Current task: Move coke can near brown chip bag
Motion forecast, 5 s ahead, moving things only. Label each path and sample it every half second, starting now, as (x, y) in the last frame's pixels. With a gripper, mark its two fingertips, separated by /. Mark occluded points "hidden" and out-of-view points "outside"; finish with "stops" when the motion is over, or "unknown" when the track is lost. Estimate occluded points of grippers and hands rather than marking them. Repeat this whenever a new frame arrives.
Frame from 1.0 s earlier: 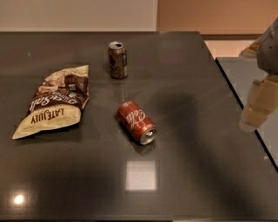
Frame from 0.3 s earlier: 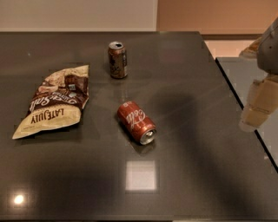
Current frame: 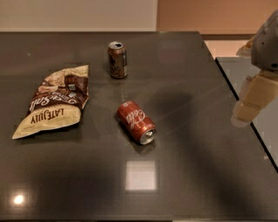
red coke can: (137, 123) (137, 123) (137, 123) (137, 123) (137, 123) (137, 123) (137, 123) (138, 121) (142, 116) (136, 99) (126, 89)
robot gripper: (238, 124)/(238, 54) (199, 107)/(218, 47) (159, 91)/(196, 41) (136, 99)/(178, 56) (126, 114)/(171, 77) (120, 128)/(165, 91) (117, 136)/(159, 103) (130, 132)/(151, 114) (136, 127)/(154, 110) (132, 111)/(145, 94) (124, 101)/(134, 85)

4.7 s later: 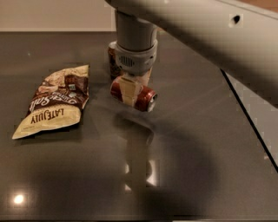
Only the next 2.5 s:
red coke can: (134, 94) (122, 86) (115, 87) (111, 90) (109, 93) (108, 94)
robot gripper: (130, 105)/(142, 89) (121, 98)/(129, 82) (115, 98)/(121, 82) (111, 101)/(115, 85) (110, 103)/(112, 86) (109, 104)/(111, 87)

